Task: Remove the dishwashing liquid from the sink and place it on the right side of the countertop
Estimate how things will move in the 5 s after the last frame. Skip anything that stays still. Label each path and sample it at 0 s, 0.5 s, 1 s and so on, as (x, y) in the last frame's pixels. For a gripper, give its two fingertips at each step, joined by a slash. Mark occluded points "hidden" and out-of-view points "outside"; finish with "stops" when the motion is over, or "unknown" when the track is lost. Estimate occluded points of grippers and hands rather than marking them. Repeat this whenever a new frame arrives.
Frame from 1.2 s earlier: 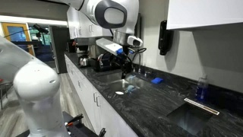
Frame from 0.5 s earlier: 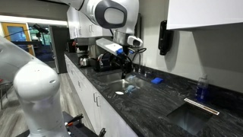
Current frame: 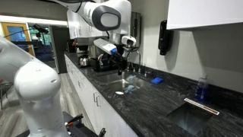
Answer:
gripper: (120, 74)/(111, 68) (119, 71)/(111, 67) (122, 75)/(115, 72) (127, 74)/(120, 72) (126, 74)/(119, 72) (126, 75)/(119, 72) (130, 76)/(123, 74) (133, 76)/(126, 75) (134, 77)/(127, 76) (134, 80)/(128, 78) (134, 81)/(128, 79)

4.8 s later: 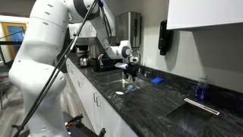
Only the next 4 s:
clear bottle of blue dishwashing liquid: (131, 88) (131, 88) (131, 88) (134, 86) (137, 80) (140, 76) (143, 76) (146, 80) (148, 80)
gripper: (134, 80)/(128, 79) (134, 82)/(129, 80) (134, 82)/(131, 81) (136, 78)/(132, 77) (139, 71)/(136, 70) (143, 66)/(141, 65) (145, 66)/(144, 64) (148, 70)/(148, 68) (149, 69)/(149, 66)

